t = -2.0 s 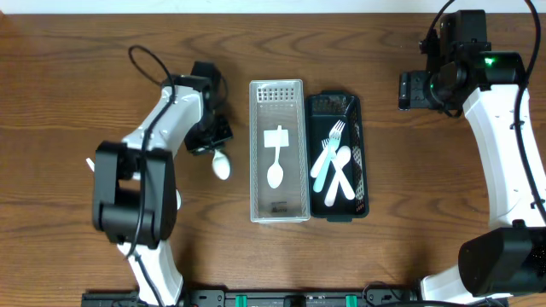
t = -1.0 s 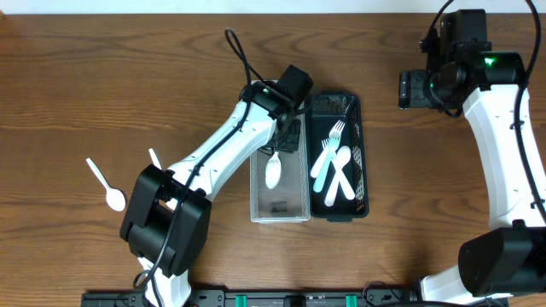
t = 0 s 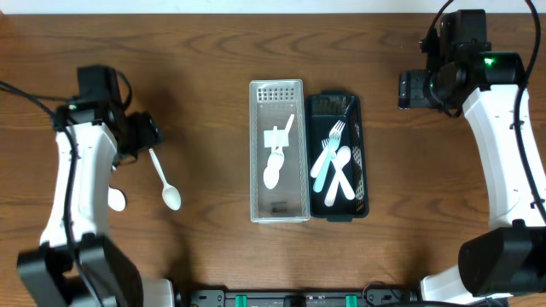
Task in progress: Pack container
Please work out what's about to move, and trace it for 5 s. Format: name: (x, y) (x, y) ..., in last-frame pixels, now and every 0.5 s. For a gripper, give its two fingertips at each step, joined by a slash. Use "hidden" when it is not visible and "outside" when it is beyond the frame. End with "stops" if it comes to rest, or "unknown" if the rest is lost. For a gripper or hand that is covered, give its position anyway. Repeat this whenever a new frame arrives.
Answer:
white plastic spoon: (165, 182) (165, 182) (165, 182) (166, 182) (168, 184) (224, 140) hidden (224, 138) stops
robot's left gripper: (123, 160)/(157, 142) (145, 180)/(175, 165) (154, 182)/(171, 174) (162, 181)/(165, 180) (167, 182)/(168, 182) (235, 134)/(235, 134) (238, 134)/(240, 134) (184, 100)/(210, 104) (202, 123)/(223, 129) (209, 135)/(229, 142) (217, 139)/(233, 144)

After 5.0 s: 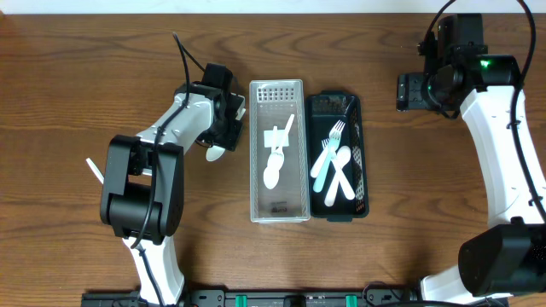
white plastic spoon: (224, 137) (226, 141) (239, 139) (254, 137) (284, 152) (289, 162) stops
white plastic spoon: (108, 187) (108, 187) (108, 187) (108, 187) (108, 187) (108, 187) (108, 187) (108, 187) (108, 187) (113, 182) (128, 177)
robot's left gripper: (217, 139)/(233, 144) (223, 141)/(227, 142) (223, 145)/(224, 145) (239, 117)/(239, 117) (279, 149)/(280, 149) (259, 137)/(283, 142) (91, 131)/(129, 112) (81, 187)/(107, 162) (98, 195)/(123, 172) (111, 184)/(116, 180) (116, 182)/(116, 181)

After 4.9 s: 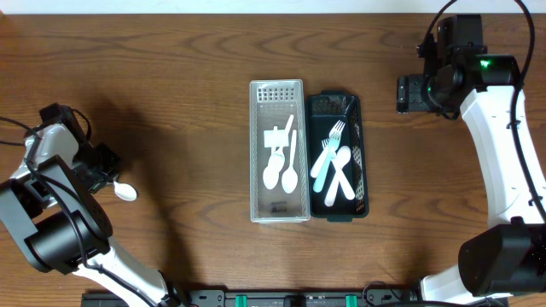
white plastic spoon: (113, 182) (189, 157) (256, 159) (281, 171) stops
robot's left gripper: (113, 182)/(114, 181) (173, 131)/(174, 131) (278, 149)/(279, 149) (278, 155)/(294, 161) (194, 92)/(231, 95) (124, 95)/(172, 88) (119, 114)/(169, 106) (123, 174)/(174, 167) (126, 201)/(176, 195) (127, 207)/(176, 201) (127, 207)/(176, 201)
robot's right gripper: (400, 99)/(437, 99) (399, 98)/(437, 99) (399, 99)/(437, 99) (399, 99)/(437, 99) (395, 85)/(440, 85) (396, 60)/(442, 59) (414, 90)/(466, 92) (409, 168)/(459, 171) (403, 189)/(451, 192) (403, 195)/(451, 198) (401, 167)/(449, 167)

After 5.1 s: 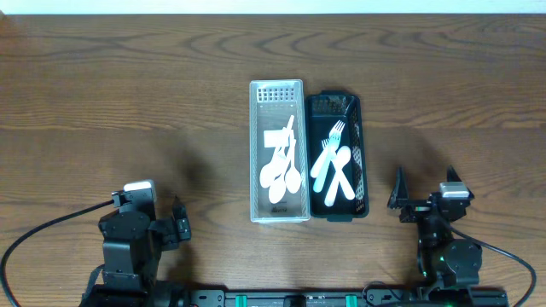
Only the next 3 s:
robot's left gripper: (127, 207)/(176, 201) (127, 207)/(176, 201) (127, 207)/(176, 201) (112, 209)/(162, 197) (109, 180)/(156, 167) (124, 179)/(171, 171) (128, 178)/(174, 171)

